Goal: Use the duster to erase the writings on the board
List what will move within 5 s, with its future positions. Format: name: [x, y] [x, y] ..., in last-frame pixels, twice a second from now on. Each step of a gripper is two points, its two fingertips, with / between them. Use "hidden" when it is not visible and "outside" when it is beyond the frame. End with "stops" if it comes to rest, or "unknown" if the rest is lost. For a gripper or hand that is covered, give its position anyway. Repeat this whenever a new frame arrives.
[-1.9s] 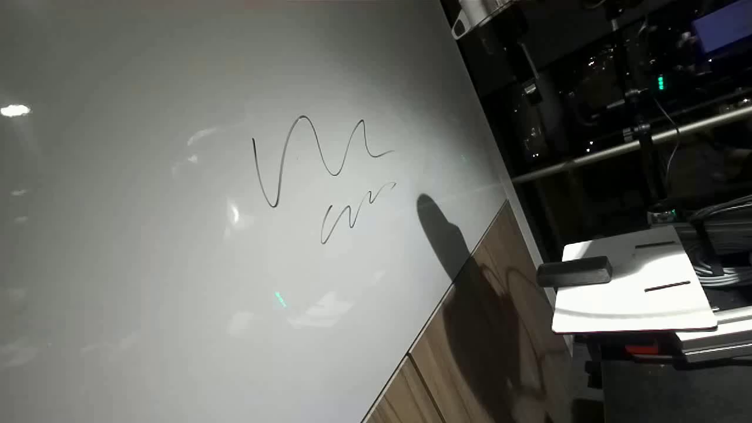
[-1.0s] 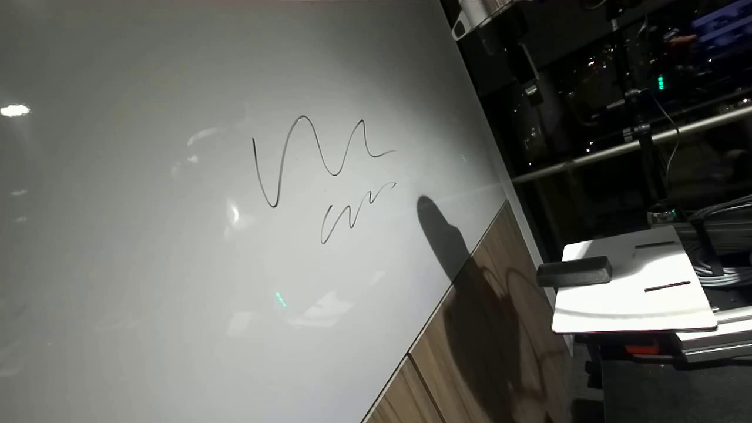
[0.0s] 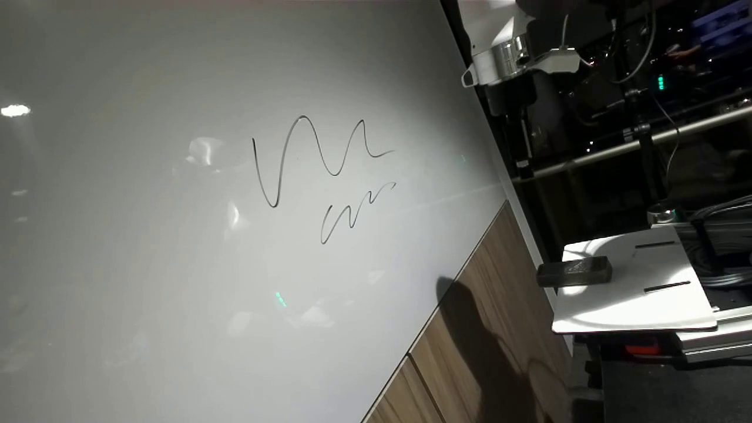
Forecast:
black duster: [575, 273] [575, 273] [575, 273] [575, 273] [575, 273] [575, 273] [566, 273] [521, 257] [437, 206] [382, 166] [361, 151]
gripper: [529, 160]/[527, 177] [555, 194]/[555, 216] [570, 224]/[572, 247] [559, 239]/[561, 264] [569, 246]/[571, 271] [578, 253]/[581, 279] [578, 265]/[580, 281] [535, 257]/[536, 272] [438, 193]/[431, 204] [394, 167]/[383, 177] [371, 154]/[358, 163]

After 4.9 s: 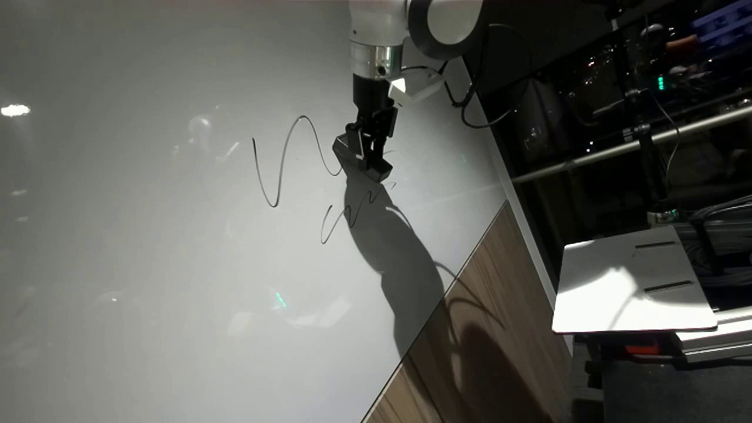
black duster: [364, 155] [345, 124] [367, 130] [375, 142] [383, 154] [389, 177] [361, 192] [317, 188] [306, 196] [315, 209] [328, 210]
gripper: [376, 158]/[364, 168] [356, 128]/[342, 136] [378, 134]/[367, 144] [403, 143]/[393, 155] [400, 148]/[389, 159] [402, 187]/[393, 200] [383, 196]/[374, 210] [321, 187]/[305, 201] [318, 194]/[302, 208] [330, 216]/[315, 232] [340, 212]/[326, 227]

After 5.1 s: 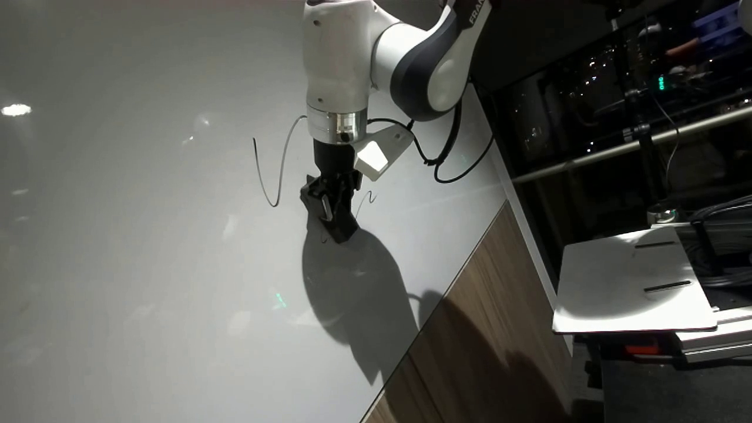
black duster: [330, 210] [359, 194] [380, 180] [357, 161] [337, 153] [320, 146] [278, 119] [275, 111] [298, 114] [311, 119] [307, 145]
gripper: [342, 211]/[329, 226] [370, 197]/[359, 211] [392, 181]/[383, 194] [379, 165]/[369, 179] [345, 153]/[333, 168] [335, 150]/[321, 163] [297, 124]/[278, 135] [294, 118]/[275, 128] [315, 118]/[298, 129] [326, 118]/[312, 129] [326, 152]/[312, 164]

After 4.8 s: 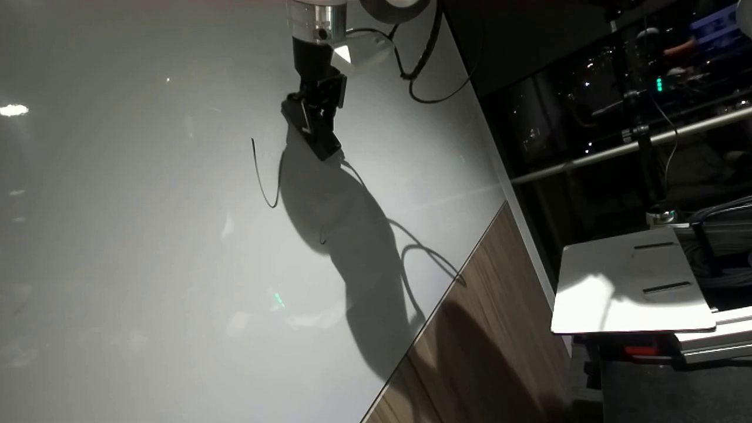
black duster: [311, 127] [299, 173] [268, 182] [249, 183] [284, 156] [307, 163] [324, 184] [338, 205] [318, 215] [319, 228] [329, 227]
gripper: [327, 130]/[312, 141] [318, 176]/[304, 190] [282, 185]/[265, 202] [269, 185]/[251, 202] [299, 156]/[285, 171] [344, 149]/[333, 164] [370, 189]/[361, 205] [352, 205]/[341, 222] [331, 213]/[318, 230] [332, 229]/[319, 247] [340, 226]/[328, 243]

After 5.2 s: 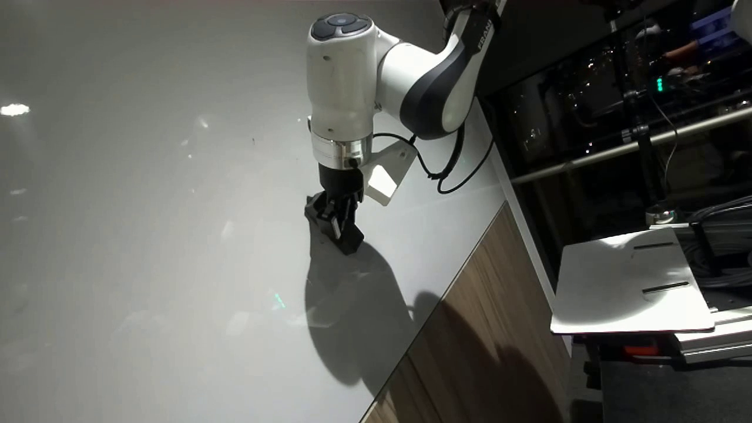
black duster: [335, 224] [368, 194] [402, 177] [470, 206] [519, 217] [563, 227] [563, 231] [563, 234] [569, 241] [581, 254] [586, 268]
gripper: [347, 222]/[336, 239] [377, 192]/[369, 207] [413, 177]/[406, 191] [475, 203]/[474, 218] [543, 220]/[551, 238] [568, 214]/[578, 231] [583, 220]/[591, 235] [571, 225]/[575, 240] [579, 232]/[581, 248] [592, 245]/[594, 262] [601, 249]/[603, 267]

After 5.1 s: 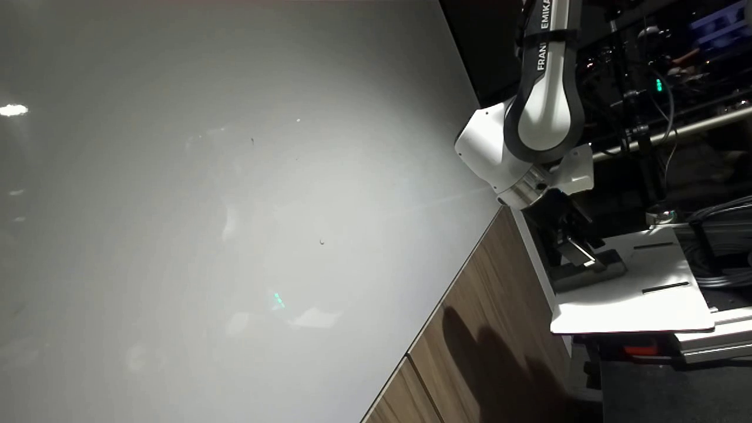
black duster: [587, 271] [587, 271] [587, 271] [587, 271] [587, 271] [582, 269] [571, 263] [570, 256] [577, 263] [580, 269] [582, 271]
gripper: [601, 247]/[603, 269] [593, 241]/[596, 270] [566, 247]/[573, 271] [557, 250]/[568, 272] [561, 255]/[574, 276] [568, 268]/[578, 281] [552, 260]/[560, 274] [555, 249]/[558, 264] [564, 258]/[566, 274] [566, 263]/[567, 280] [561, 254]/[562, 281]

